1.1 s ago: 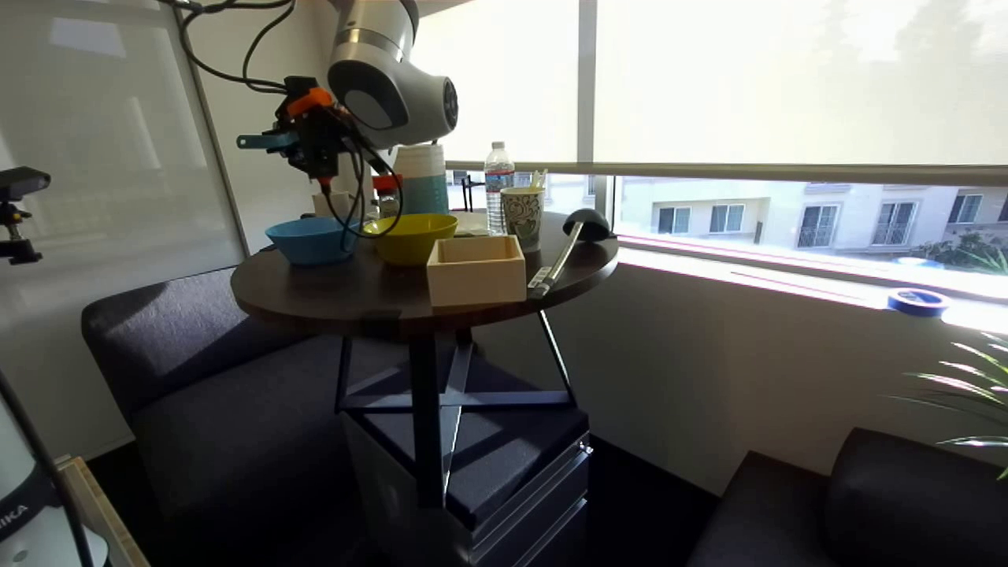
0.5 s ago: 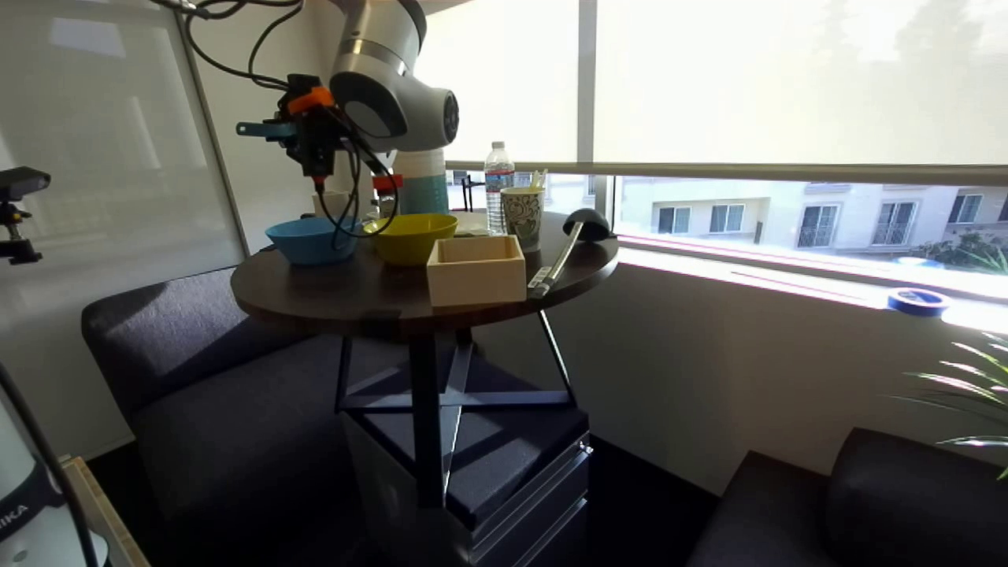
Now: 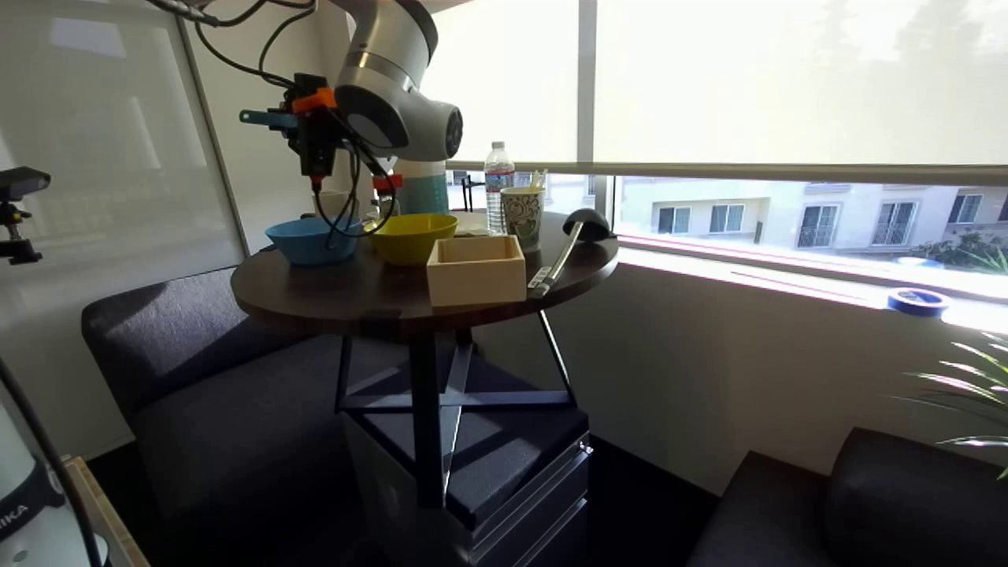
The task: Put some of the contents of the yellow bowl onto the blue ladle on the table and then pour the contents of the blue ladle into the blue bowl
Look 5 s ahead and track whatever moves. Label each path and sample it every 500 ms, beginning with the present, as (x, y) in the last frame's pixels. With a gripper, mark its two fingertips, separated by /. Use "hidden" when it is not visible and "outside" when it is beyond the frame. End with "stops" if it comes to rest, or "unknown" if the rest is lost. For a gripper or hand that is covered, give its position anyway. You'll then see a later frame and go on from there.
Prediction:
blue ladle: (283, 121) (278, 127) (261, 145) (256, 167) (270, 189) (309, 212) (332, 234) (327, 257) (335, 270) (342, 276) (342, 276)
gripper: (271, 131)/(270, 117) (272, 134)/(271, 120) (249, 158)/(244, 145) (241, 178)/(232, 166) (270, 198)/(258, 190) (326, 211)/(313, 208) (336, 241)/(323, 238) (333, 267)/(319, 265) (349, 280)/(335, 280) (360, 282)/(331, 283) (366, 236)/(314, 240)

